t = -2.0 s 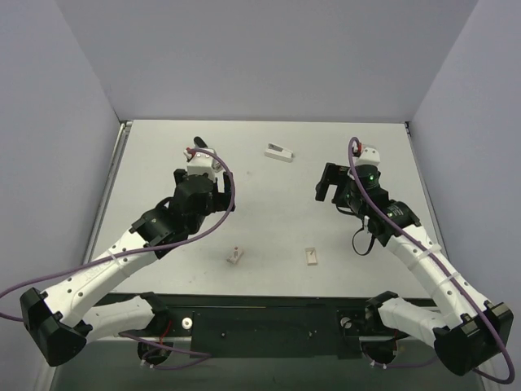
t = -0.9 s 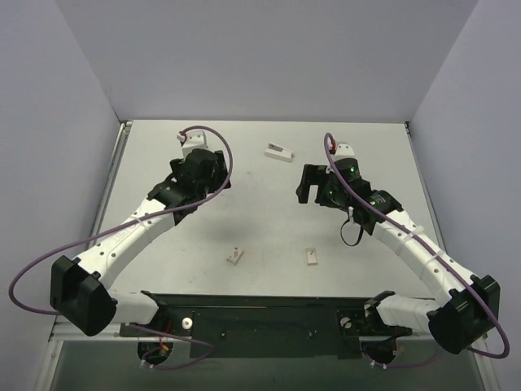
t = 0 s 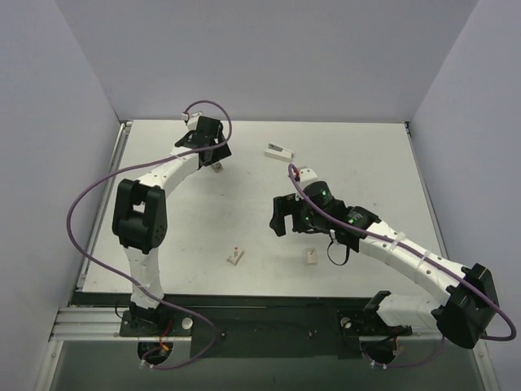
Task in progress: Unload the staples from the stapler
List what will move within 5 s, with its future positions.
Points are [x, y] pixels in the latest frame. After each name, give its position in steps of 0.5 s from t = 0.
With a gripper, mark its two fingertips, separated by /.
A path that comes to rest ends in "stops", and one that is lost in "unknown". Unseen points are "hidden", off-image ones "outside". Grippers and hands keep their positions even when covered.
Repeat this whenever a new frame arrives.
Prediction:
grey and black stapler: [208, 155] [208, 155] [208, 155] [208, 155] [209, 165] [227, 186] [259, 212] [265, 227] stops
robot's left gripper: [200, 164]/[222, 155] [203, 155]/[223, 147] [199, 157]/[217, 151] [204, 159]/[214, 156] [205, 165]/[211, 164] [223, 185]/[230, 185] [254, 210]/[261, 212] [264, 223]/[270, 227] [257, 221]/[271, 231] [257, 211]/[277, 224] [270, 201]/[290, 214]
robot's right gripper: [271, 225]/[297, 216] [269, 232]/[294, 222] [267, 232]/[292, 222] [267, 233]/[291, 222] [268, 233]/[292, 223] [277, 234]/[302, 224] [296, 244]/[322, 234] [306, 252]/[333, 243] [306, 253]/[334, 245] [306, 251]/[334, 243] [311, 250]/[340, 243]

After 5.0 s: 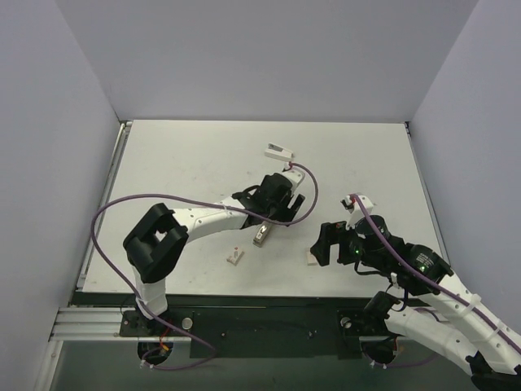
grey and black stapler: [266, 228] [266, 228] [266, 228] [265, 227] [264, 233] [273, 242] [276, 260] [277, 277] [278, 283] [278, 285] [278, 287]
robot's left gripper: [270, 201]/[290, 214] [269, 201]/[286, 212] [270, 202]/[280, 208] [271, 203]/[278, 207] [268, 210]/[275, 215] [275, 220]/[281, 225] [282, 239]/[285, 245] [284, 254]/[283, 262] [283, 258]/[282, 266] [283, 261]/[281, 270] [284, 265]/[282, 274]
robot's right gripper: [311, 250]/[340, 243] [311, 249]/[340, 242] [309, 249]/[339, 241] [308, 248]/[337, 241] [309, 249]/[338, 240] [309, 249]/[336, 236] [301, 260]/[321, 239] [292, 274]/[302, 250] [287, 275]/[291, 261] [286, 274]/[288, 265] [290, 278]/[291, 273]

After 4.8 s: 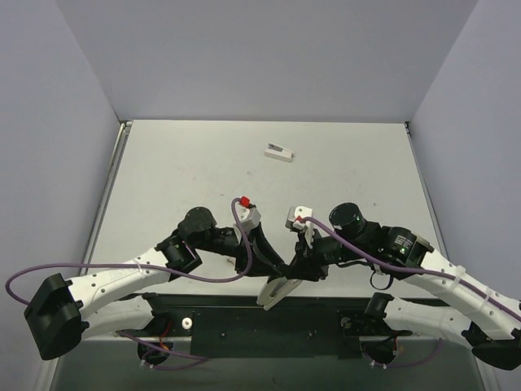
grey and black stapler: [278, 288] [278, 287] [279, 285] [282, 276] [281, 264] [281, 260] [280, 257] [278, 256] [276, 253] [274, 247] [273, 243]
robot's left gripper: [284, 263]/[282, 272] [283, 265]/[281, 274] [283, 259]/[282, 268] [284, 252]/[284, 261] [283, 240]/[287, 249] [282, 235]/[286, 243] [281, 233]/[285, 241] [279, 230]/[284, 238] [275, 225]/[281, 233] [272, 217]/[278, 224] [272, 209]/[279, 215]
robot's right gripper: [287, 275]/[288, 270] [294, 283]/[294, 278] [293, 281]/[298, 266] [301, 248]/[304, 243] [296, 239]/[298, 239] [291, 235]/[293, 235] [290, 236]/[291, 236] [290, 237]/[292, 237] [287, 235]/[289, 235] [283, 231]/[285, 231] [286, 228]/[288, 228]

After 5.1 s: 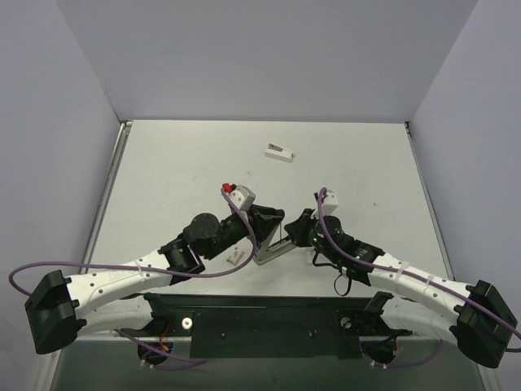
grey and black stapler: [273, 242] [274, 236] [274, 231] [269, 231] [264, 231] [260, 230] [260, 224] [264, 212] [268, 205] [255, 210] [249, 216]
robot's left gripper: [274, 208]/[281, 215] [281, 201]/[288, 207] [282, 192]/[289, 197] [276, 179]/[285, 184] [277, 179]/[286, 184] [282, 173]/[291, 178] [280, 168]/[289, 172] [278, 164]/[286, 169] [263, 165]/[272, 169] [247, 168]/[257, 171] [237, 173]/[246, 175]
robot's right gripper: [285, 227]/[287, 227] [281, 226]/[283, 226] [277, 228]/[279, 228] [270, 236]/[272, 235] [262, 233]/[264, 232] [258, 229]/[260, 229] [259, 220]/[260, 220] [262, 216]/[263, 216] [282, 214]/[283, 214] [291, 233]/[293, 233] [270, 253]/[272, 253]

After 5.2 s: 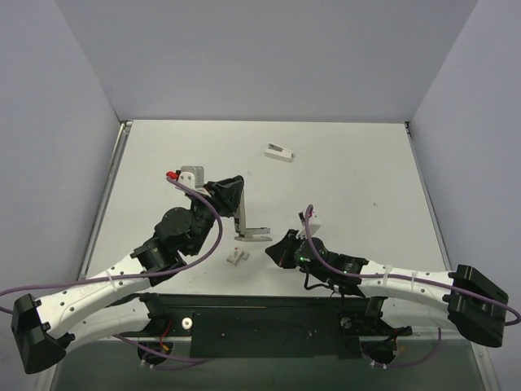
grey and black stapler: [247, 219] [248, 225] [246, 232] [256, 245] [260, 260] [262, 274] [265, 281] [270, 285] [269, 271] [263, 239] [240, 196]
robot's left gripper: [231, 179]/[240, 180] [227, 190]/[236, 190] [231, 206]/[239, 207] [250, 218]/[256, 223] [260, 234]/[264, 242] [263, 248]/[264, 258] [268, 257]/[267, 267] [272, 267]/[270, 276] [268, 251]/[269, 261] [259, 219]/[264, 227] [238, 176]/[248, 180]
robot's right gripper: [266, 250]/[268, 250] [263, 237]/[265, 237] [263, 228]/[265, 227] [285, 230]/[287, 229] [281, 257]/[282, 255] [275, 272]/[275, 270] [268, 286]/[268, 283] [275, 293]/[275, 291] [278, 271]/[280, 263] [297, 239]/[306, 232] [302, 242]/[312, 237]

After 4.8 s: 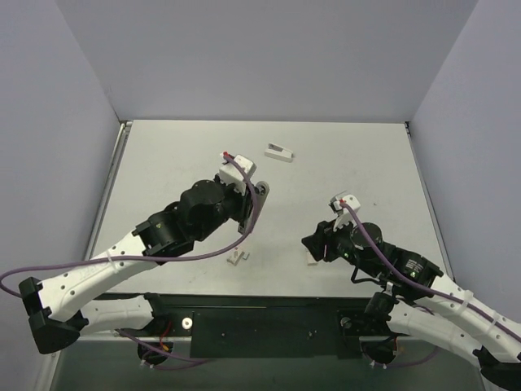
grey and black stapler: [253, 208] [219, 178] [210, 172] [202, 171] stops
robot's left gripper: [248, 188]/[257, 194] [213, 161]/[222, 163] [202, 154]/[210, 154] [196, 149]/[204, 149] [191, 153]/[203, 153] [187, 148]/[206, 147] [212, 173]/[236, 171] [220, 206]/[243, 207] [227, 213]/[250, 215] [231, 216]/[253, 218] [232, 215]/[254, 218]
robot's right gripper: [303, 239]/[312, 234] [300, 248]/[310, 244] [294, 252]/[303, 248] [291, 254]/[301, 250] [290, 256]/[301, 251] [287, 244]/[302, 238] [290, 199]/[311, 199] [289, 166]/[310, 169] [296, 149]/[317, 155] [290, 144]/[306, 153] [279, 140]/[292, 150]

